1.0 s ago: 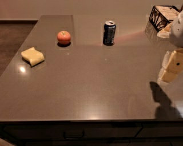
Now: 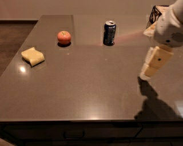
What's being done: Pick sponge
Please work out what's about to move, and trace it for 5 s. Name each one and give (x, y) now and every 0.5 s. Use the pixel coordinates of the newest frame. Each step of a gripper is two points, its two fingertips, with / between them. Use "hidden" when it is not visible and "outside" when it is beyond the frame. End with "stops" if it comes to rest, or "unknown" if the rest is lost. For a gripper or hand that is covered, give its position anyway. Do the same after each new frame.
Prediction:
yellow sponge: (33, 56) (33, 56) (33, 56) (33, 56) (33, 56) (33, 56) (33, 56) (33, 57) (32, 58) (35, 52) (42, 45)
robot gripper: (144, 78)/(145, 33) (108, 63)/(117, 26) (80, 54)/(92, 22) (61, 56)/(74, 25) (42, 58)/(56, 29) (35, 63)/(50, 35) (28, 68)/(44, 42) (24, 70)/(38, 48) (28, 66)/(34, 54) (33, 58)/(38, 49) (42, 51)/(45, 43)

